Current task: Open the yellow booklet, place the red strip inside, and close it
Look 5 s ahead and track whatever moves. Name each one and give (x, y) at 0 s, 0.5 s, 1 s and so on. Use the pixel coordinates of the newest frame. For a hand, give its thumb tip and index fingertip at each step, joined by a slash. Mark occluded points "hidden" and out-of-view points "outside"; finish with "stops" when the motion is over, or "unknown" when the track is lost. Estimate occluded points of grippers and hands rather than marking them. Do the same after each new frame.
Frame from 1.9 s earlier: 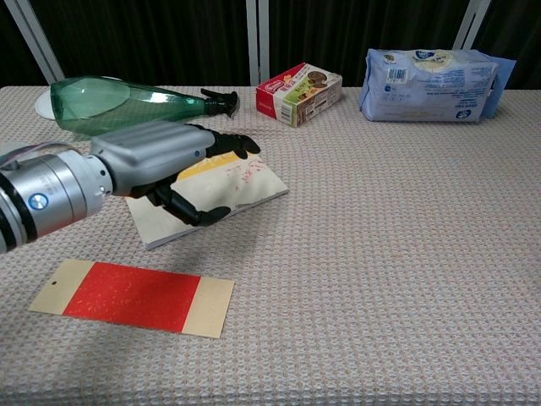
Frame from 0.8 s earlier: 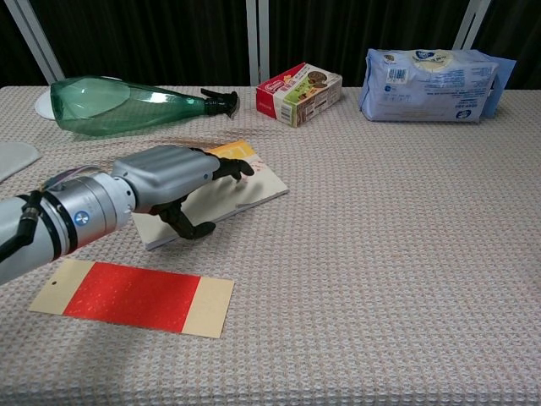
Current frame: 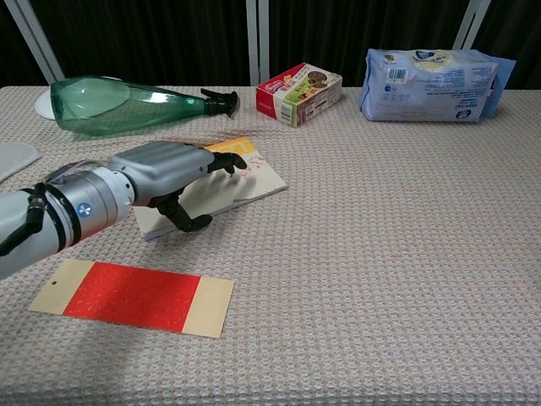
yellow and white booklet: (200, 186) (201, 173) (200, 171) (212, 175) (235, 177) (182, 170) (160, 178) (157, 180) (157, 180) (157, 180) (176, 183)
red strip with tan ends: (137, 297) (137, 297) (137, 297) (138, 297) (143, 298) (127, 291) (123, 290) (123, 290) (123, 290) (123, 290) (140, 288)
silver and black robot hand: (211, 218)/(246, 167) (206, 184)/(230, 148) (188, 154)/(197, 145) (197, 144)/(202, 127) (217, 120)/(214, 102) (150, 112)/(140, 98) (107, 137)/(103, 101) (80, 140)/(99, 79) (53, 205)/(101, 134) (91, 205)/(132, 134) (124, 214)/(162, 137)

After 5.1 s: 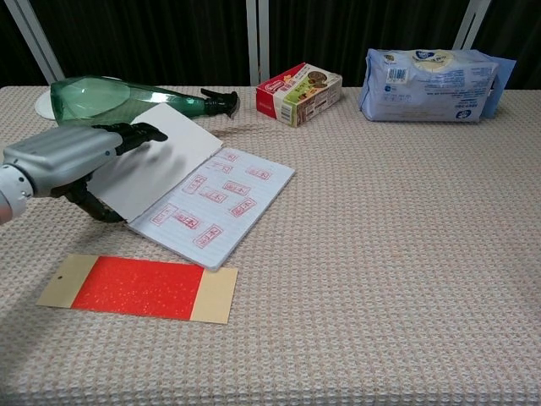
yellow and white booklet: (179, 184) (207, 180) (207, 185) stops
red strip with tan ends: (142, 288) (142, 288) (142, 288) (142, 288) (142, 288) (142, 288) (142, 288) (137, 288) (180, 233) (231, 196) (253, 179)
silver and black robot hand: (128, 216)/(167, 138) (186, 228)/(224, 145) (127, 234)/(177, 153) (88, 278)/(152, 201) (94, 312)/(156, 245) (100, 318)/(158, 257) (105, 315)/(157, 256) (99, 313)/(147, 260) (141, 254)/(190, 206) (198, 211)/(240, 173) (226, 191)/(262, 160)

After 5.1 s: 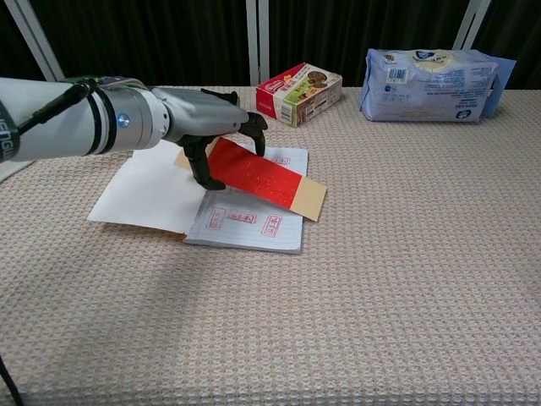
red strip with tan ends: (252, 176) (254, 182) (254, 182) (251, 189) (244, 209) (244, 211) (244, 211) (244, 209) (245, 204) stops
silver and black robot hand: (225, 187)/(260, 156) (261, 156)/(282, 140) (280, 141)/(287, 157) (281, 161)/(284, 179) (277, 176)/(279, 198) (242, 155)/(253, 179) (181, 169)/(196, 194) (187, 180)/(202, 205) (206, 170)/(218, 195) (245, 172)/(255, 183) (288, 207)/(295, 160)

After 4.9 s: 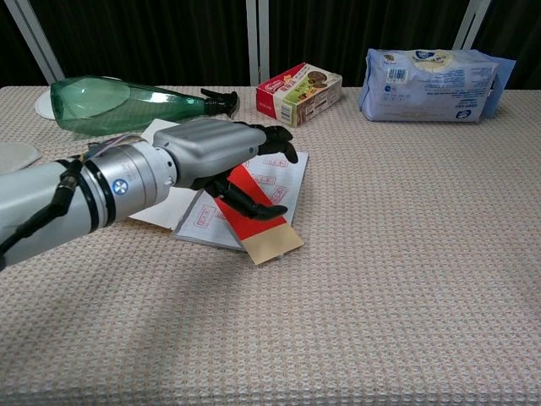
red strip with tan ends: (245, 204) (245, 204) (245, 204) (248, 203) (260, 200) (265, 200) (265, 200) (267, 196) stops
silver and black robot hand: (287, 209)/(296, 162) (295, 197)/(293, 156) (214, 193)/(248, 143) (210, 195)/(243, 148) (234, 187)/(265, 141) (266, 192)/(299, 145) (301, 218)/(339, 167) (306, 231)/(341, 184) (282, 228)/(320, 183) (276, 195)/(299, 189) (283, 181)/(298, 195)

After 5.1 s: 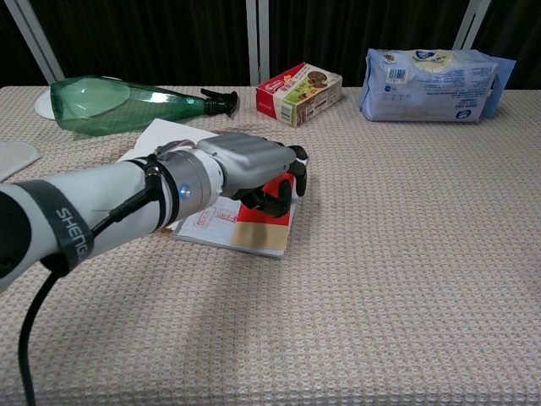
yellow and white booklet: (200, 184) (200, 184) (200, 184) (200, 184) (200, 184) (200, 184) (198, 184) (196, 184) (196, 184) (195, 185) (191, 189)
red strip with tan ends: (267, 195) (266, 195) (243, 190) (234, 188) (233, 188) (229, 187) (221, 186) (220, 185) (220, 186) (218, 189) (214, 196)
silver and black robot hand: (286, 182)/(300, 195) (281, 187)/(294, 201) (254, 180)/(267, 195) (245, 173)/(258, 188) (257, 165)/(270, 180) (258, 160)/(270, 175) (244, 153)/(255, 168) (248, 136)/(259, 151) (241, 121)/(250, 136) (237, 130)/(245, 143) (233, 129)/(241, 140)

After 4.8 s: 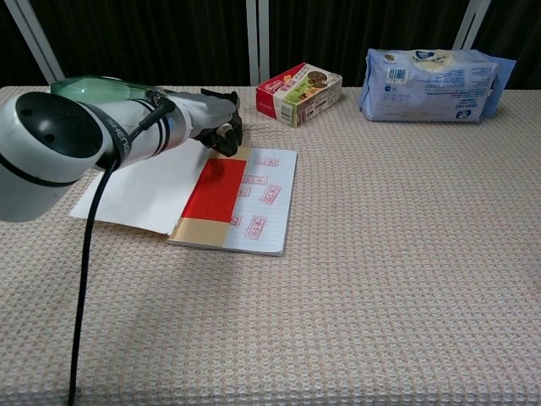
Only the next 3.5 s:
yellow and white booklet: (191, 188) (190, 192) (190, 192) (191, 191) (191, 186) (205, 179) (236, 201) (236, 201)
silver and black robot hand: (232, 131)/(239, 145) (234, 127)/(244, 134) (139, 159)/(172, 129) (76, 238)/(117, 157) (114, 223)/(146, 136) (168, 211)/(205, 113) (206, 226)/(258, 121) (86, 170)/(118, 72)

